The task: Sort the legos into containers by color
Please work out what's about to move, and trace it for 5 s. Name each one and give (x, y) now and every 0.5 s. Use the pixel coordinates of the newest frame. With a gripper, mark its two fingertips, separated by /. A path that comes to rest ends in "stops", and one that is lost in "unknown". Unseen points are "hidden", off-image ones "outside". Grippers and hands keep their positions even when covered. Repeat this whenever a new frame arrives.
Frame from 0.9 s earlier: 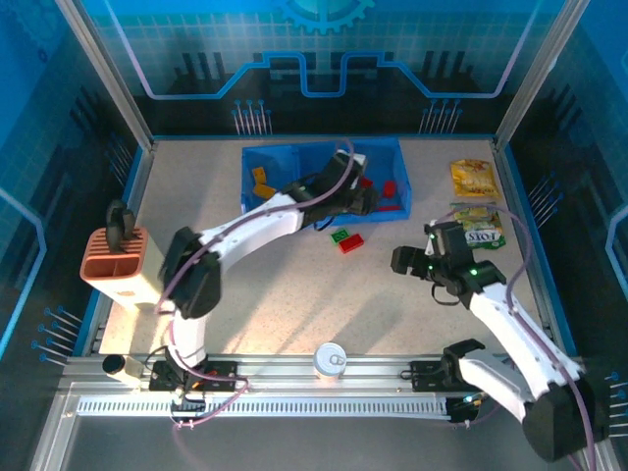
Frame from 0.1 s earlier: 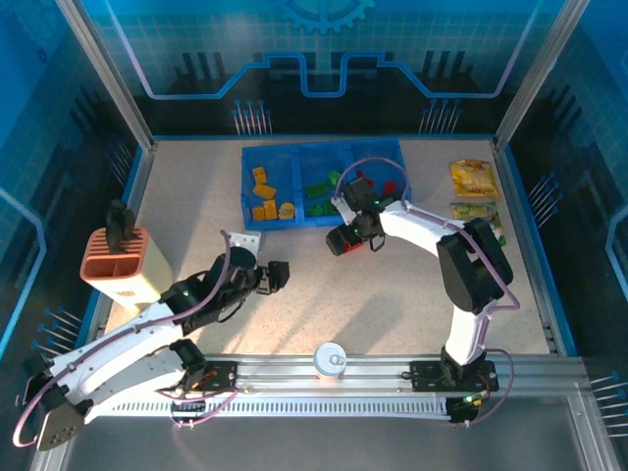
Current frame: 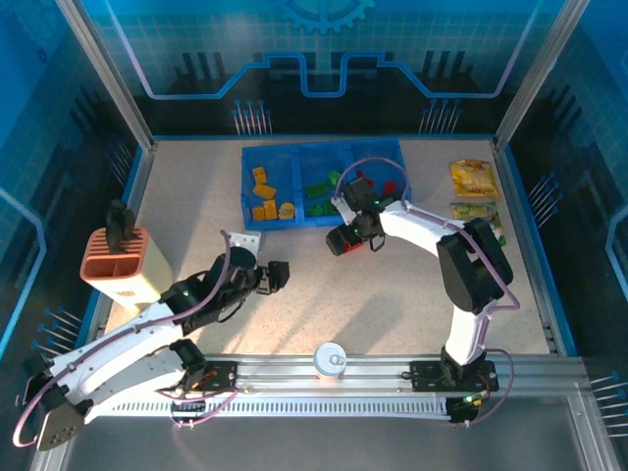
red rectangular lego brick: (350, 243) (361, 228) (371, 213) (377, 203) hidden hidden hidden hidden (368, 200) stops
green lego brick: hidden hidden hidden (339, 235) (339, 235) hidden hidden hidden (312, 196) stops
robot's left gripper: (260, 261)/(284, 264) (253, 265)/(277, 268) (248, 267)/(273, 269) (241, 272)/(266, 274) (236, 277)/(260, 278) (237, 278)/(261, 279) (237, 278)/(261, 279) (237, 278)/(261, 279) (237, 277)/(261, 279) (234, 278)/(258, 279) (210, 263)/(248, 262)
robot's right gripper: (336, 246)/(363, 230) (340, 250)/(363, 236) (349, 245)/(366, 236) (369, 198)/(388, 196) (353, 197)/(387, 191) (328, 235)/(358, 222) (325, 250)/(353, 236) (332, 244)/(344, 238) (308, 191)/(323, 184) (312, 202)/(342, 189) (347, 209)/(383, 194)

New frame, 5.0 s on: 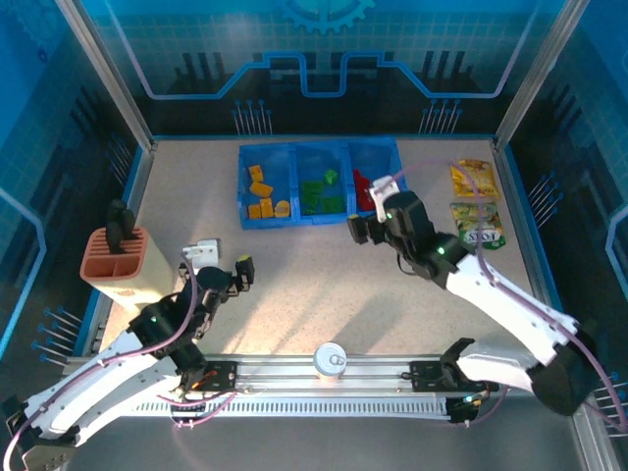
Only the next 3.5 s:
robot's left gripper: (205, 259)/(243, 258) (193, 253)/(233, 253) (191, 258)/(230, 257) (186, 246)/(222, 240) (200, 229)/(234, 228) (197, 216)/(230, 214) (199, 217)/(232, 215) (203, 219)/(235, 218)
robot's right gripper: (356, 216)/(393, 201) (412, 251)/(453, 244) (419, 262)/(458, 259) (426, 246)/(462, 249) (404, 225)/(439, 220) (412, 213)/(446, 211) stops

